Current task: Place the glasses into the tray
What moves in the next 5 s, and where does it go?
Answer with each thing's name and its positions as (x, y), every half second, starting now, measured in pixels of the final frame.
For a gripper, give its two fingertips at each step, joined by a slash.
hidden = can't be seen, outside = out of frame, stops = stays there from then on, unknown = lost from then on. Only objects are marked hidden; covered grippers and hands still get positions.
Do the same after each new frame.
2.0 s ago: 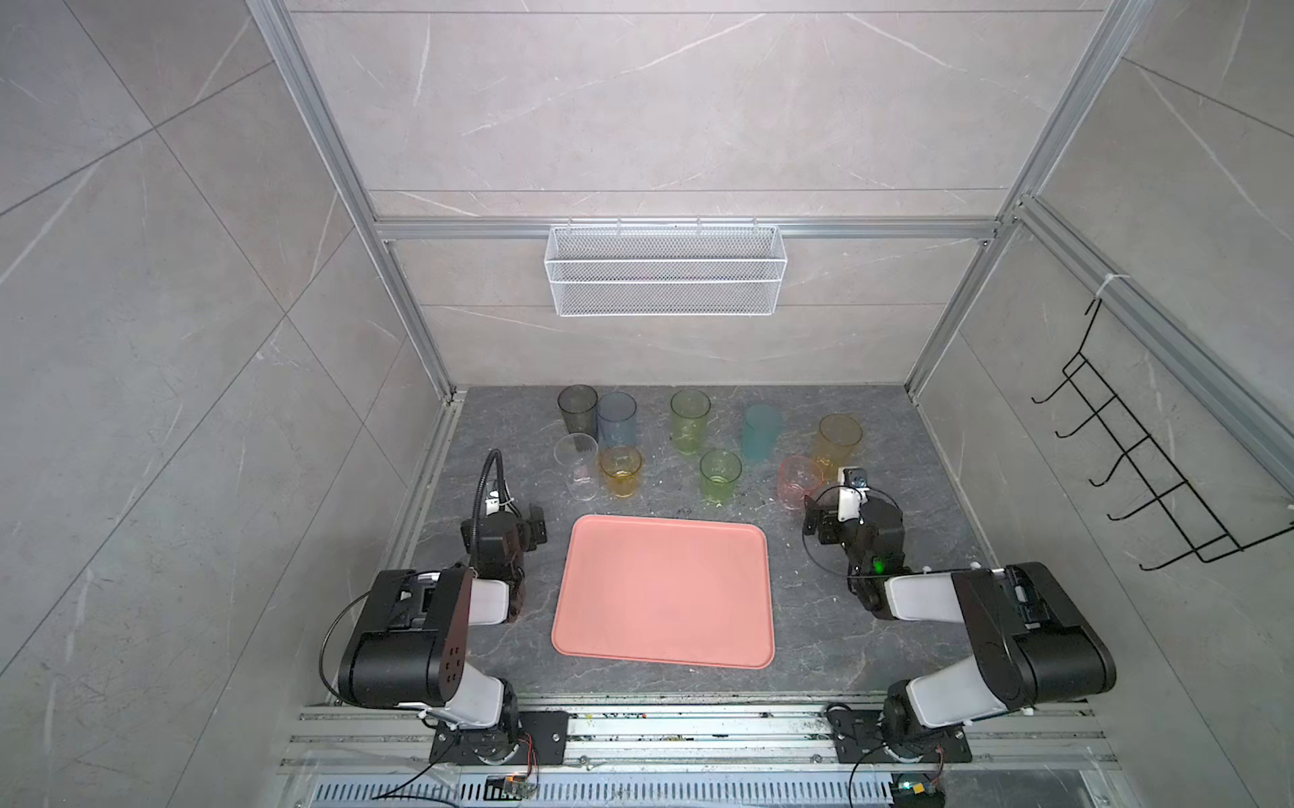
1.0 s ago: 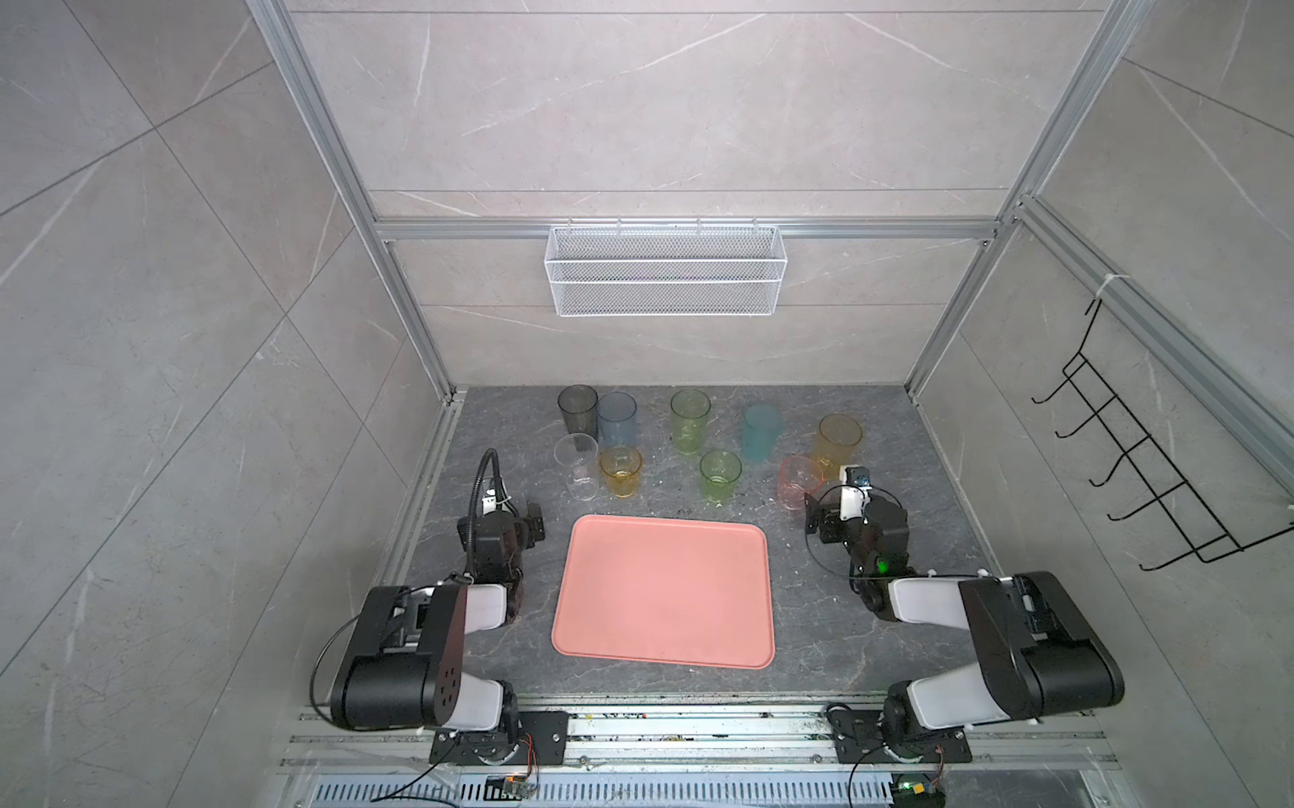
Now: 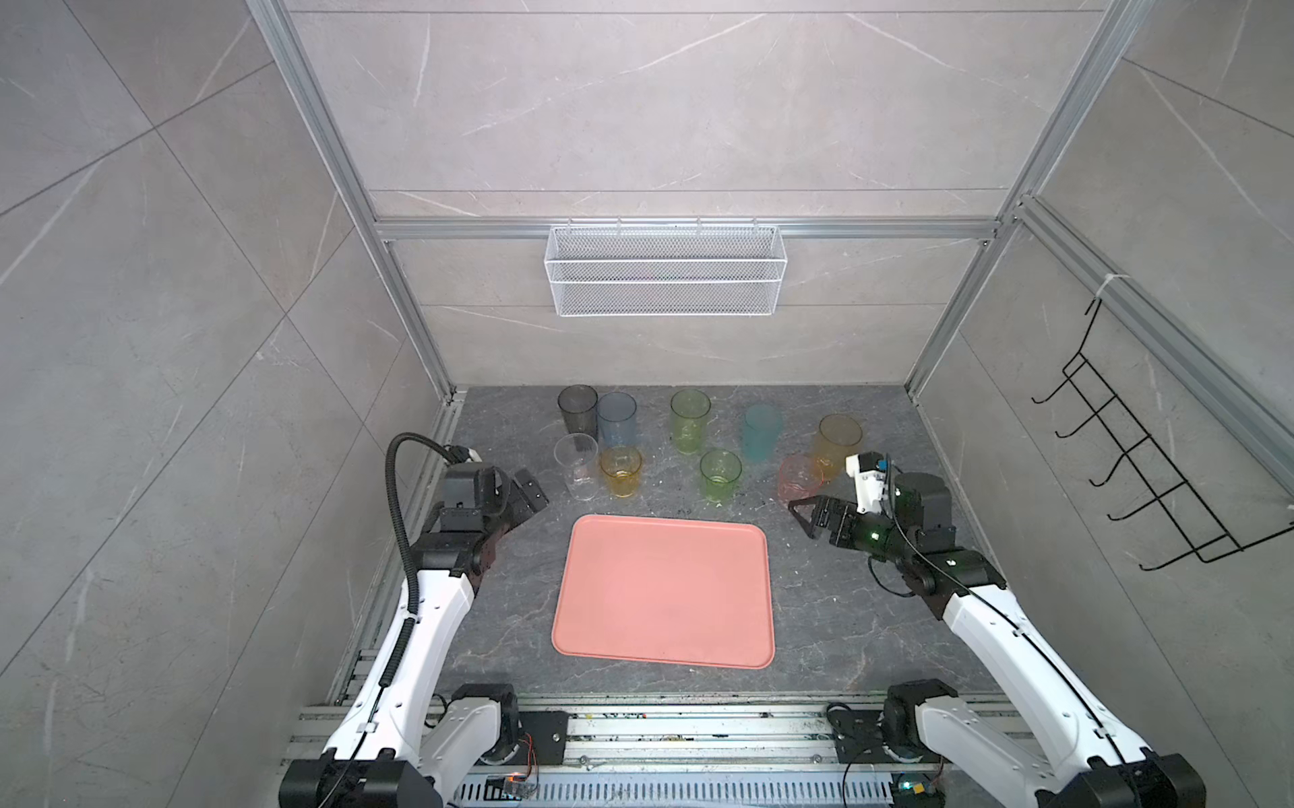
pink tray: (663, 590) (663, 590) (663, 590) (663, 590) (663, 590) (664, 591) (669, 595) (679, 597) (688, 598) stops
left gripper: (508, 481)/(544, 501) (524, 482)/(551, 502) (540, 484)/(559, 503) (546, 485)/(563, 503) (547, 485)/(564, 503) (548, 485)/(564, 503) (548, 485)/(564, 503) (548, 485)/(564, 503) (548, 484)/(564, 502) (548, 480)/(565, 498) (551, 449)/(565, 468)
right gripper: (791, 505)/(815, 533) (777, 545)/(798, 562) (764, 586)/(781, 591) (759, 603)/(773, 603) (760, 603)/(771, 603) (762, 604)/(771, 604) (767, 603)/(775, 603) (773, 602)/(781, 602) (779, 599)/(789, 599) (782, 586)/(797, 587) (754, 542)/(770, 553)

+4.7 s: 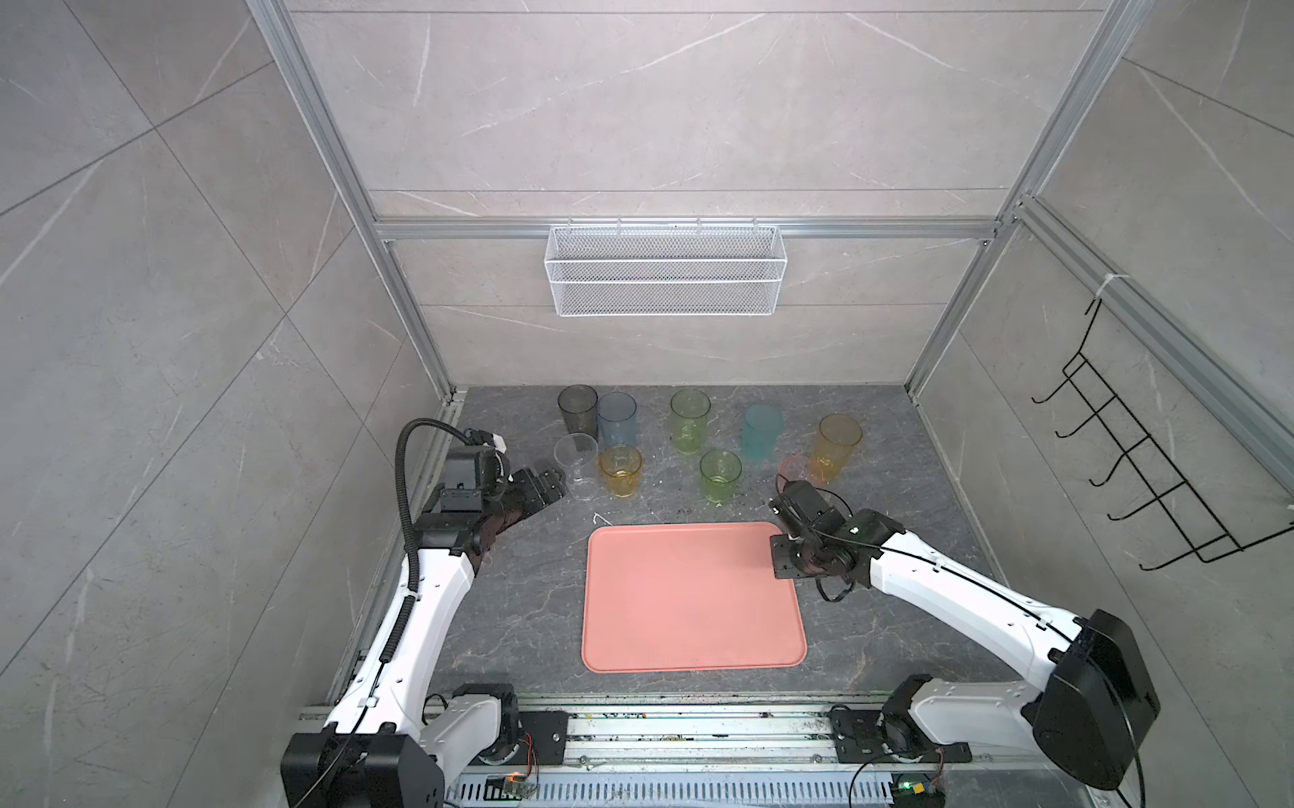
dark grey glass: (578, 414) (578, 414) (578, 414) (578, 414) (578, 414) (579, 413) (580, 410) (576, 406) (557, 422) (537, 437) (518, 452)
left gripper: (550, 473)/(566, 491) (551, 434)/(564, 453) (553, 399)/(562, 421) (555, 382)/(563, 403) (559, 385)/(566, 398) (560, 395)/(570, 398) (560, 400)/(568, 396) (560, 402)/(566, 398) (539, 417)/(546, 413) (518, 433)/(526, 429) (497, 448)/(505, 444)
right gripper: (776, 570)/(793, 572) (739, 524)/(755, 541) (711, 498)/(728, 527) (705, 512)/(724, 541) (703, 516)/(723, 545) (701, 513)/(721, 544) (700, 513)/(720, 545) (698, 517)/(718, 547) stops

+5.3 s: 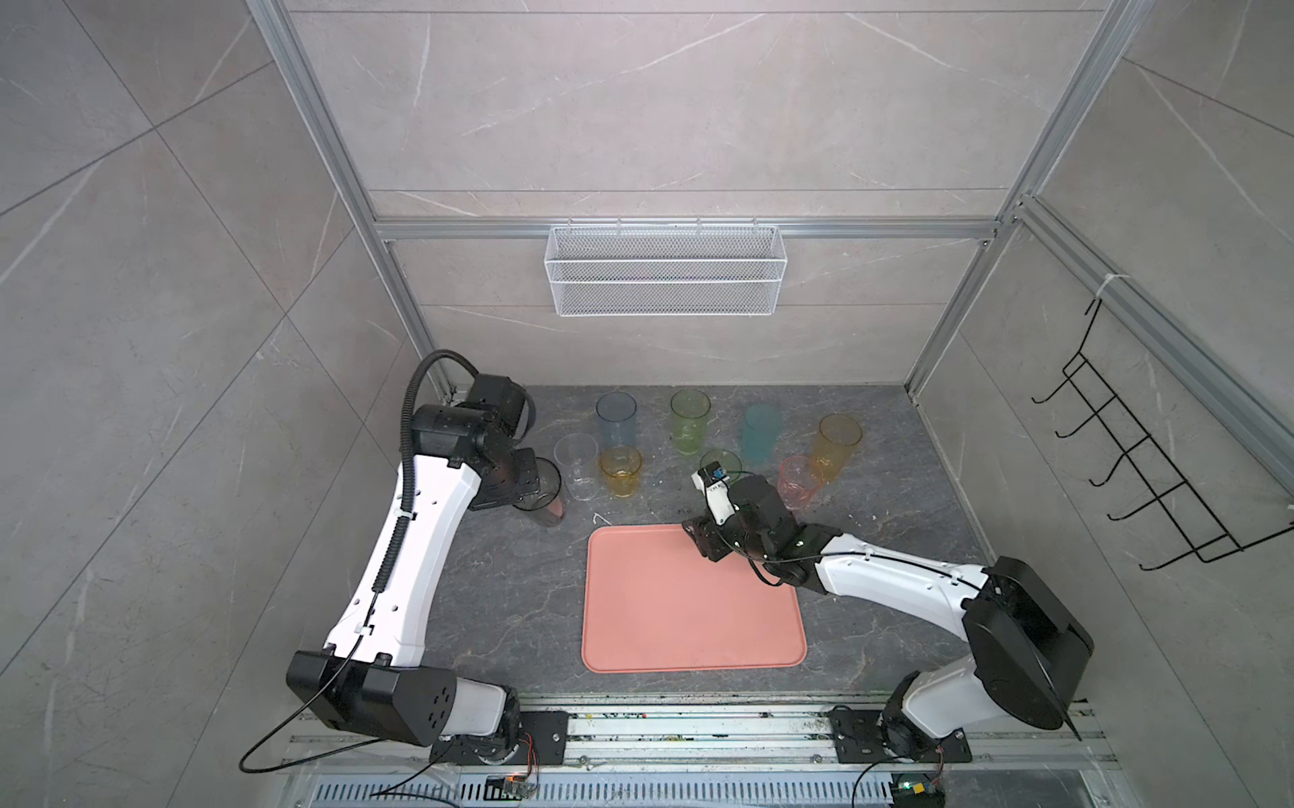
dark grey glass: (540, 491) (576, 517) (598, 523) (605, 530) stops
left gripper: (522, 487)/(530, 483) (560, 513)/(568, 509) (582, 519)/(590, 515) (591, 523)/(599, 519) (594, 527)/(603, 523) (594, 526)/(605, 520) (591, 509)/(610, 503) (576, 482)/(598, 476) (567, 439)/(591, 429) (586, 419)/(608, 410) (596, 416)/(617, 407)

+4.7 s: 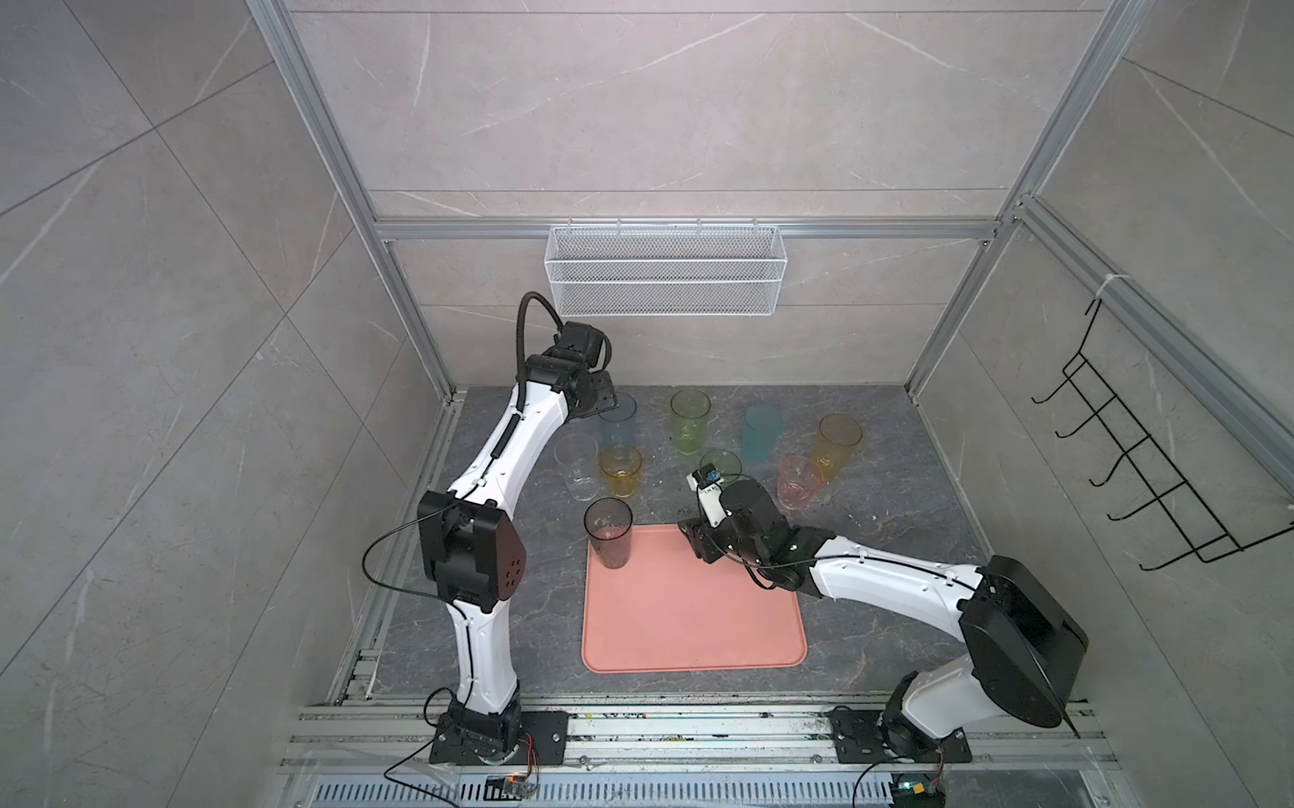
blue glass: (617, 422) (617, 422) (617, 422) (618, 422) (620, 422) (622, 419) (616, 417) (573, 415) (535, 420) (517, 440) (508, 489)
left gripper: (594, 414)/(617, 406) (597, 417)/(618, 407) (600, 419)/(619, 409) (602, 420)/(618, 411) (604, 419)/(614, 412) (605, 417)/(611, 411) (599, 416)/(605, 410) (557, 415)/(563, 409) (519, 420)/(525, 414) (500, 439)/(506, 433) (492, 485)/(500, 479)

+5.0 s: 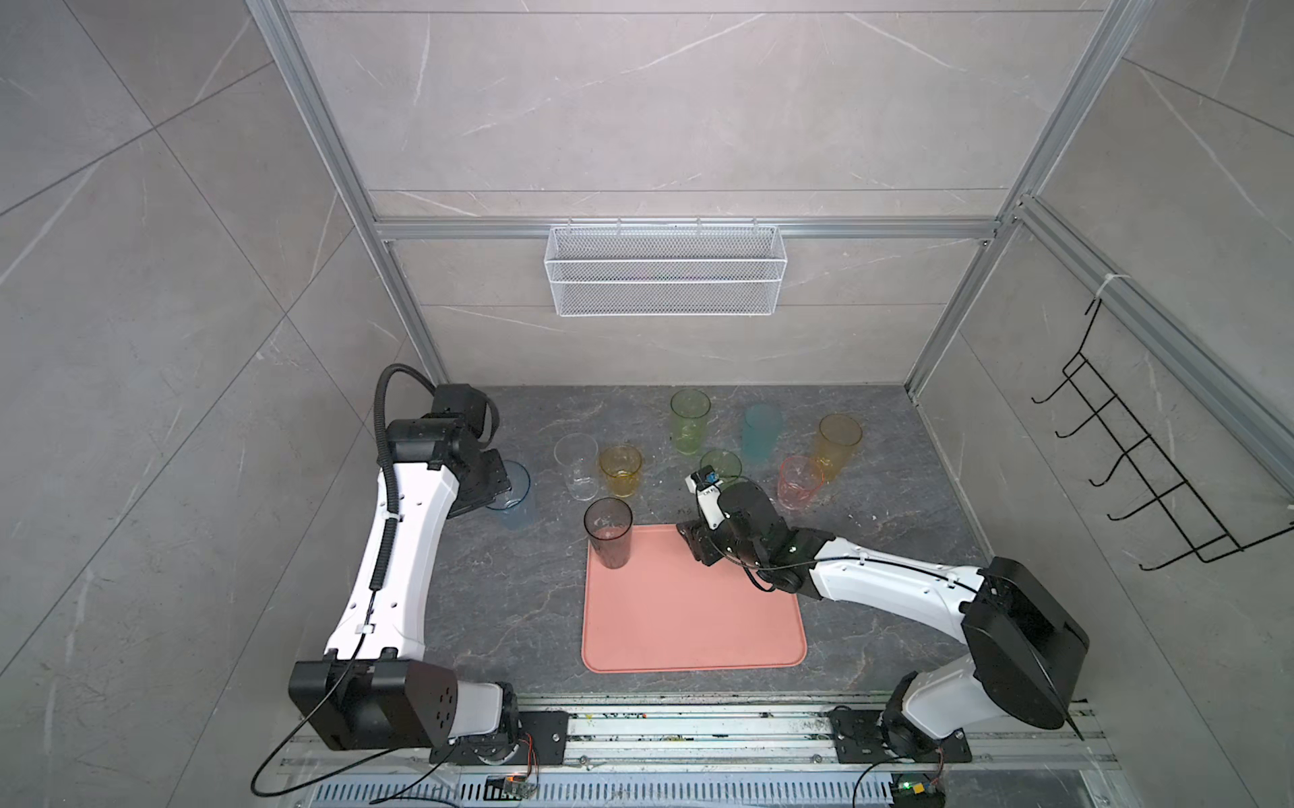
blue glass: (508, 493) (508, 533) (531, 552) (555, 570) (580, 588) (597, 581) (605, 578) stops
left gripper: (491, 489)/(499, 483) (489, 527)/(498, 521) (512, 546)/(520, 540) (536, 564)/(544, 558) (560, 582)/(568, 576) (578, 575)/(586, 569) (588, 571)/(596, 565) (595, 568)/(603, 562) (596, 568)/(605, 562) (594, 565)/(606, 559) (590, 551)/(611, 545)

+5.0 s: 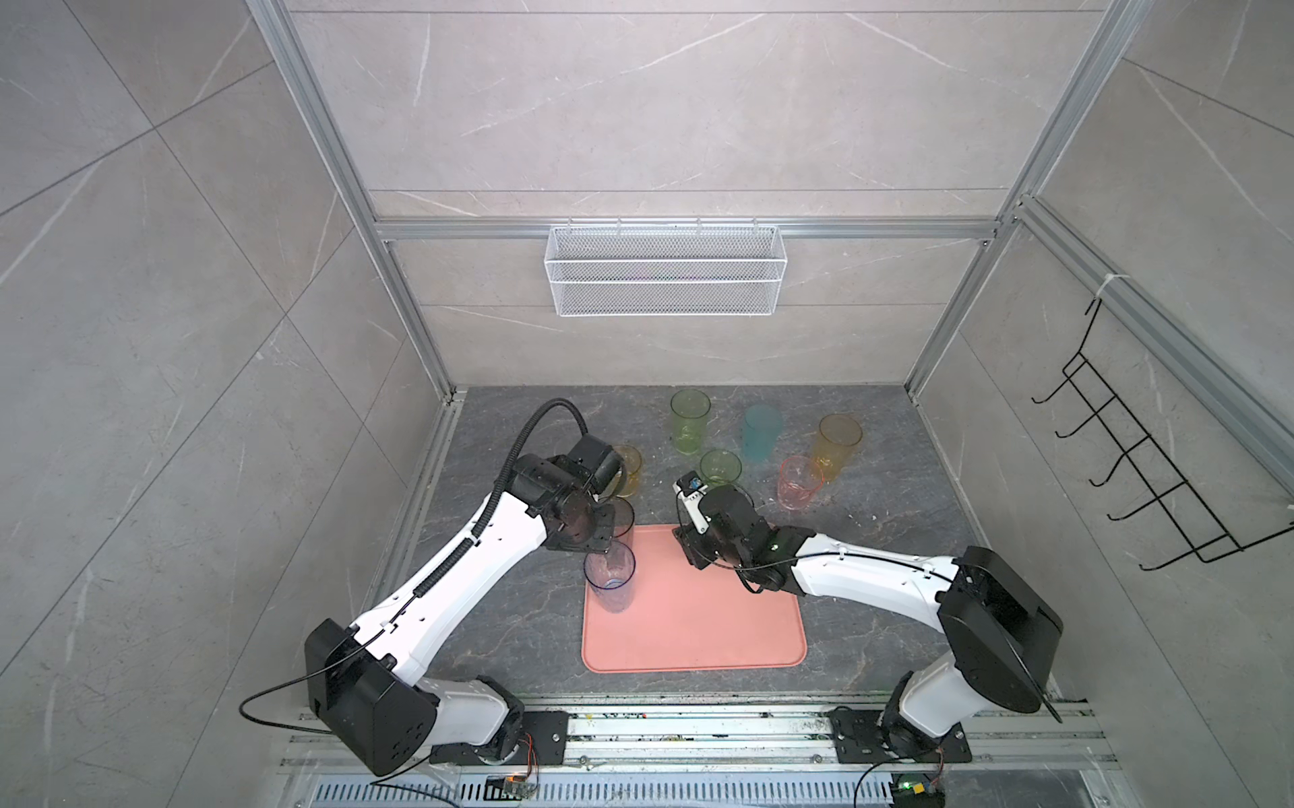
clear glass: (578, 467) (578, 467) (578, 467) (578, 467) (578, 467) (578, 467) (578, 467) (580, 466) (576, 462) (563, 462) (547, 471)
left gripper: (590, 551)/(611, 545) (583, 497)/(609, 490) (571, 463)/(594, 453) (572, 453)/(593, 441) (570, 461)/(593, 447) (566, 465)/(587, 451) (566, 465)/(582, 452) (566, 461)/(576, 454) (564, 461)/(572, 454) (551, 465)/(559, 459) (534, 472)/(542, 466)

